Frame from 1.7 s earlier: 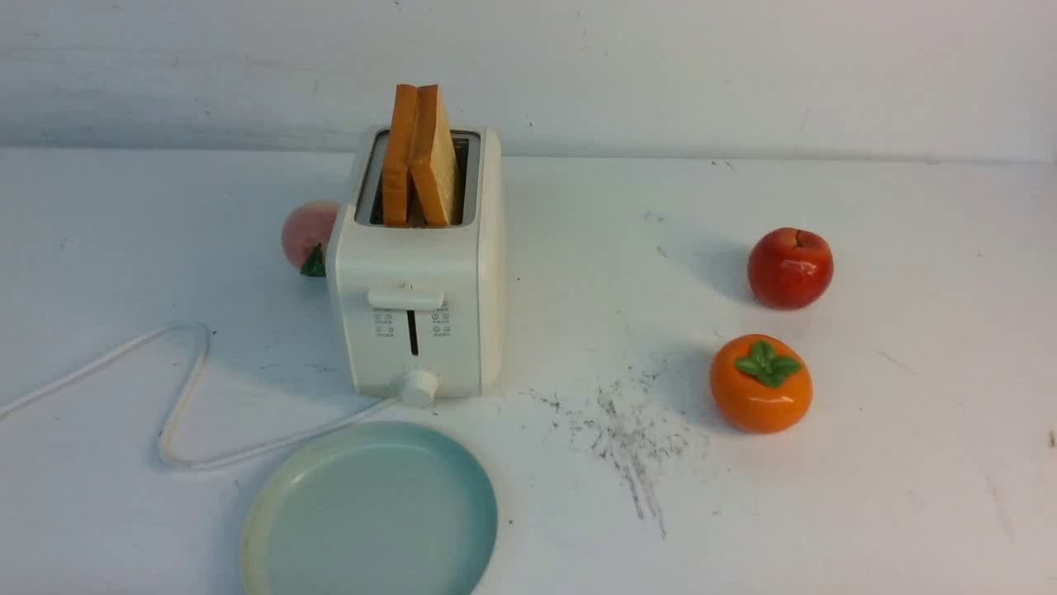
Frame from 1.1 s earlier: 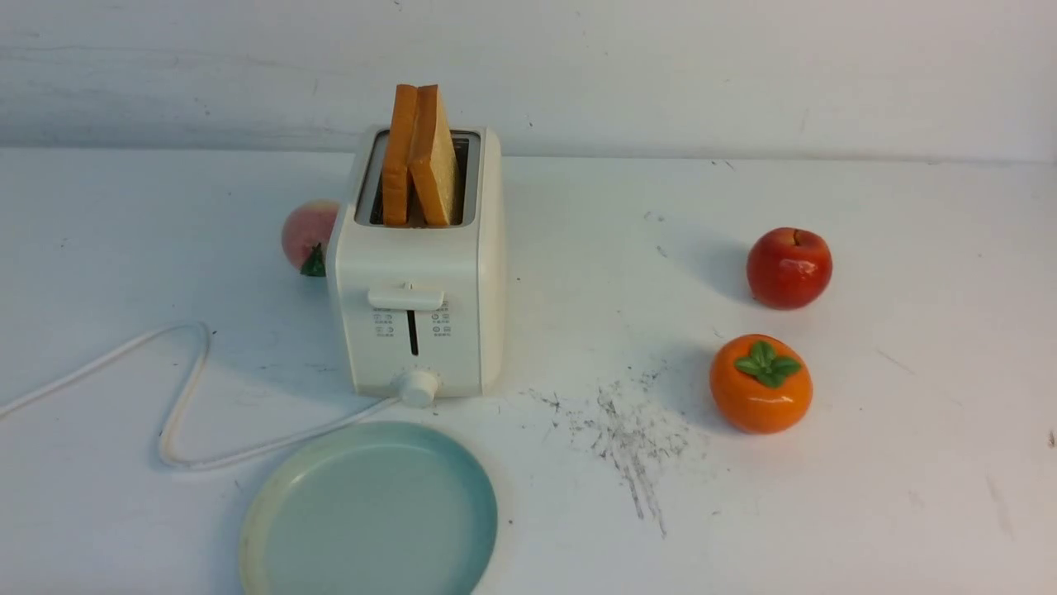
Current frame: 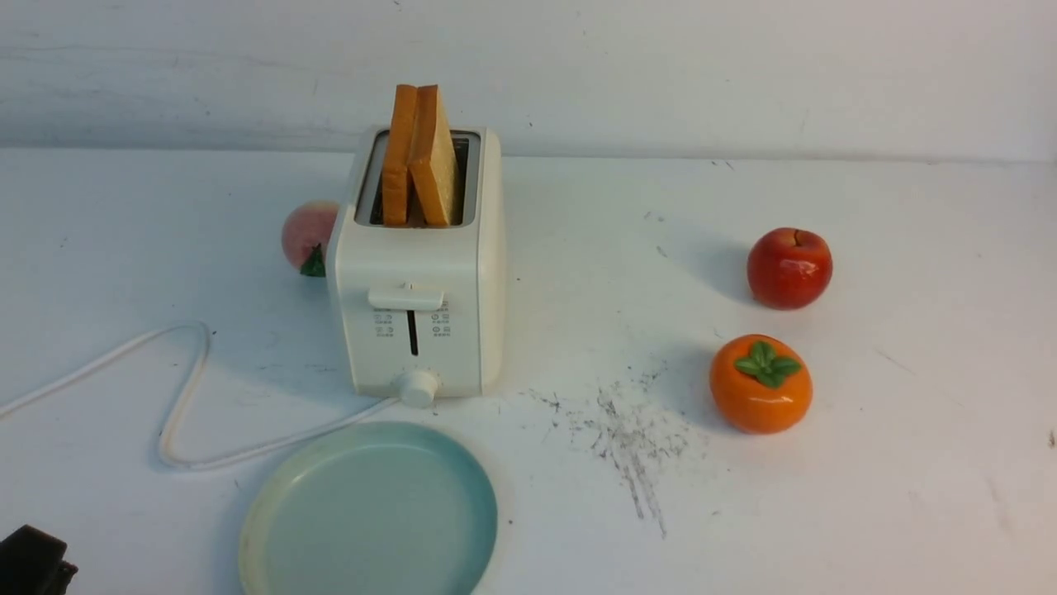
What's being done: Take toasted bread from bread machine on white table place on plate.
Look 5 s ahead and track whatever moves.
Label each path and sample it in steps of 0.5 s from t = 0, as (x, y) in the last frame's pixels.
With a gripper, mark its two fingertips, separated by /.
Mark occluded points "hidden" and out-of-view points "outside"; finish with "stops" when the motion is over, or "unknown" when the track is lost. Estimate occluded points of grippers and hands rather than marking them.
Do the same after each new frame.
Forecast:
toasted bread slice: (400, 160) (400, 160) (400, 160) (400, 160) (400, 160) (402, 159) (400, 160) (400, 160) (397, 158) (393, 155) (362, 88)
robot's left gripper: (33, 570)/(32, 546) outside (165, 477)/(165, 477) (280, 182)/(280, 182) (376, 188)/(415, 192) (394, 181)/(400, 182) (359, 55)/(359, 55) (374, 164)/(414, 169) (378, 191)/(425, 197) (394, 182)/(401, 183) (359, 79)/(366, 80)
robot's right gripper: outside outside outside outside outside outside outside stops

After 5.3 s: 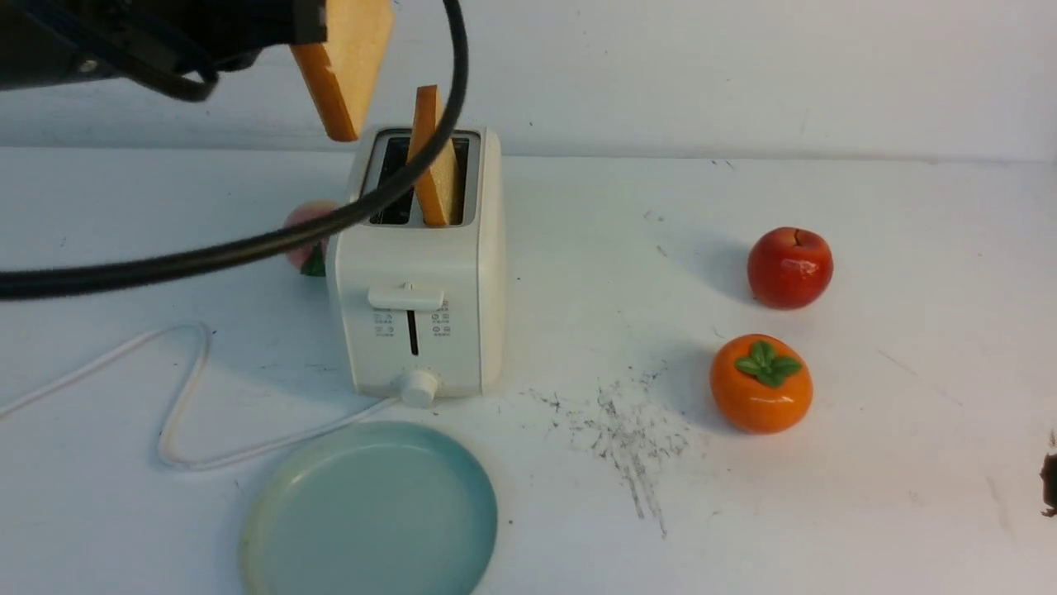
toasted bread slice: (344, 48) (337, 362) (355, 503) (372, 504) (356, 512) (346, 525) stops
toasted bread slice: (433, 160) (433, 160) (433, 160) (433, 160) (433, 160) (433, 160) (433, 160) (433, 160) (442, 150) (415, 235) (362, 386)
robot's left gripper: outside (283, 365)/(291, 366) (304, 468)/(311, 467) (327, 490)/(332, 488) (273, 502)/(315, 490) (151, 447)/(171, 443) outside outside outside outside outside
robot's right gripper: (1054, 483)/outside (1053, 482)/outside (1052, 482)/outside (1051, 482)/outside (1047, 475)/outside (1006, 366)/(1012, 367) (688, 272)/(694, 271) (433, 172)/(507, 158) (418, 170)/(457, 158) outside (382, 270)/(397, 263)

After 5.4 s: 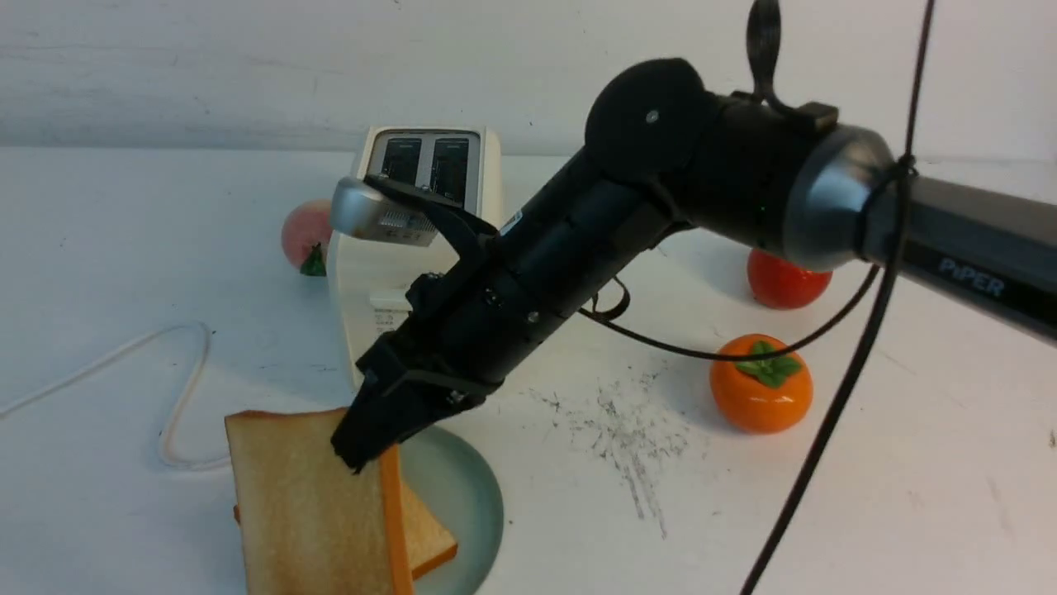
toasted bread slice: (345, 527) (359, 525) (373, 522) stops
toasted bread slice: (319, 507) (350, 508) (381, 509) (398, 519) stops
robot's right gripper: (349, 448)/(361, 443) (365, 454)/(377, 448) (415, 452)/(465, 421) (522, 264)/(552, 245) (839, 10)/(839, 10) outside outside outside outside outside outside

